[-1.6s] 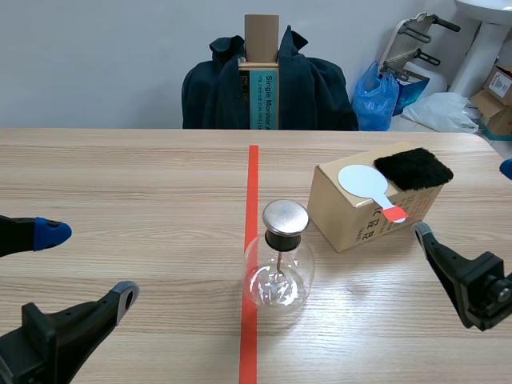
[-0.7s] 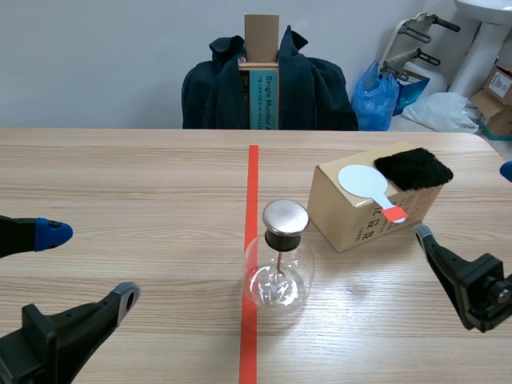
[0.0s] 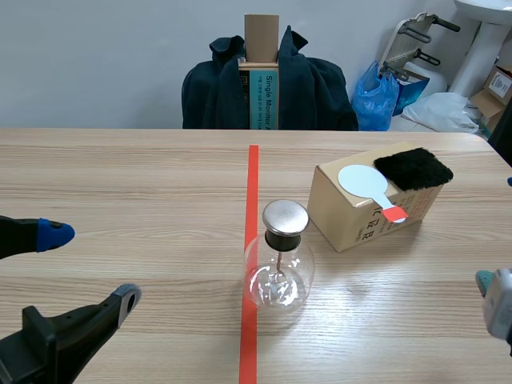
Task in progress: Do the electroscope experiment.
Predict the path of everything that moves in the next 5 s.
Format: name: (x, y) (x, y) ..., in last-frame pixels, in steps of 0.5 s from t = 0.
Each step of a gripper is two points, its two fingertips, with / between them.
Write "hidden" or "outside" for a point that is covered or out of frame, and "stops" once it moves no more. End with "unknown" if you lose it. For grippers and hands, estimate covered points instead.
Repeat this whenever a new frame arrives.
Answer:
white round paddle with red-taped handle: (370, 189) (370, 189) (370, 189) (370, 189) (370, 189) (370, 189) (370, 189) (369, 187) (401, 117) (451, 10) hidden
robot's right gripper: (480, 274)/(510, 188) (451, 274)/(461, 204) (405, 269)/(407, 206) (391, 248)/(391, 189) (381, 243)/(384, 184) (386, 235)/(390, 175) (388, 228)/(390, 184) (391, 207)/(391, 206) (401, 189)/(401, 188) (479, 37)/(481, 35) outside

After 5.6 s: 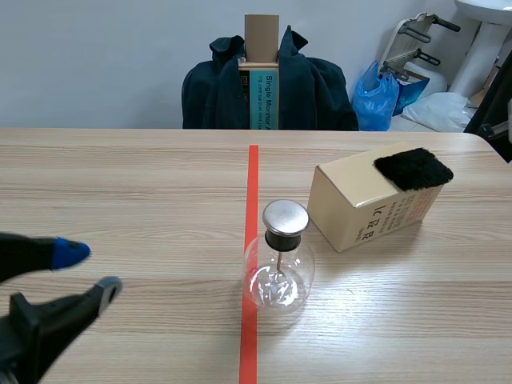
white round paddle with red-taped handle: hidden hidden hidden (362, 116) (348, 144) (328, 186) (310, 212) (300, 219) (329, 197) (340, 189) (345, 187)
robot's left gripper: (77, 249)/(114, 282) (176, 295)/(176, 295) (187, 294)/(187, 294) (197, 300)/(197, 300) (212, 303)/(212, 303) (227, 294)/(227, 294) stops
robot's right gripper: outside outside outside (442, 79)/(443, 77) (366, 190)/(367, 189) (358, 213)/(358, 212) (344, 237)/(345, 236) (337, 245)/(337, 244) (357, 225)/(357, 223) (391, 205)/(392, 204) (373, 214)/(373, 213)

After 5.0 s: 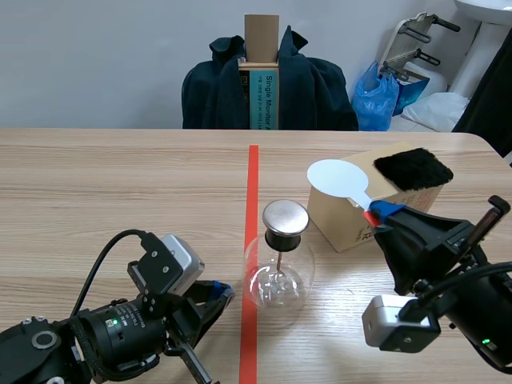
white round paddle with red-taped handle: (345, 187) (309, 210) (302, 215) (337, 192) hidden hidden hidden hidden hidden (450, 133) (438, 153)
robot's left gripper: (226, 290)/(226, 290) (226, 290)/(226, 290) (226, 290)/(226, 290) (226, 290)/(226, 290) (226, 290)/(226, 290) (226, 290)/(226, 290) (224, 299)/(224, 299) (159, 294)/outside (159, 270)/(215, 359) (155, 247)/(209, 332) (155, 247)/(209, 332)
robot's right gripper: (373, 214)/(373, 213) (344, 236)/(344, 235) (337, 244)/(338, 243) (359, 222)/(360, 221) (437, 177)/(438, 176) outside outside outside outside (505, 131)/(506, 130) (452, 176)/(453, 175)

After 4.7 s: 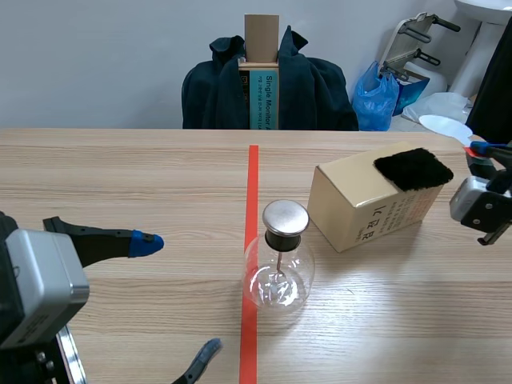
white round paddle with red-taped handle: (450, 133) (430, 166) (430, 169) (430, 175) (434, 176) (424, 178) (429, 178) (424, 178) (421, 166) (472, 86) hidden
robot's right gripper: (474, 150)/(475, 149) (448, 184)/(448, 183) (431, 195)/(432, 194) (447, 203)/(448, 202) (438, 205)/(438, 204) (460, 200)/(460, 199) (444, 203)/(445, 202) (443, 204)/(443, 203) (430, 208)/(430, 207) (479, 154)/(480, 153) outside

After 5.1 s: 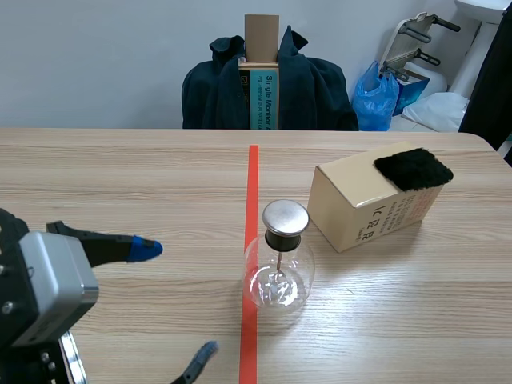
white round paddle with red-taped handle: hidden hidden hidden (359, 115) (353, 152) (344, 178) (320, 194) (304, 209) (306, 208) (342, 183) (347, 179)
robot's left gripper: (155, 251)/(206, 334) (200, 289)/(200, 289) (234, 285)/(234, 285) stops
robot's right gripper: outside outside outside (411, 100)/(412, 99) (379, 181)/(379, 180) (370, 205)/(370, 204) (354, 216)/(354, 215) (339, 235)/(339, 234) (337, 239)/(337, 238) (371, 206)/(371, 205) (383, 199)/(383, 198)

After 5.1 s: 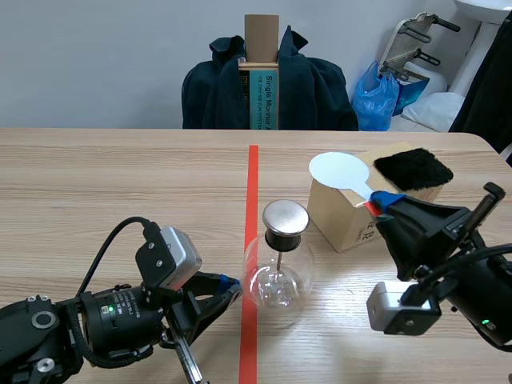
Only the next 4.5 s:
white round paddle with red-taped handle: (346, 179) (324, 196) (301, 213) (325, 198) (361, 175) (339, 185) (310, 204) (305, 208) stops
robot's right gripper: (375, 203)/(376, 202) (343, 231)/(343, 230) (336, 241)/(336, 240) (356, 217)/(356, 216) (393, 194)/(393, 193) (361, 212)/(362, 211) (341, 233)/(342, 231) stops

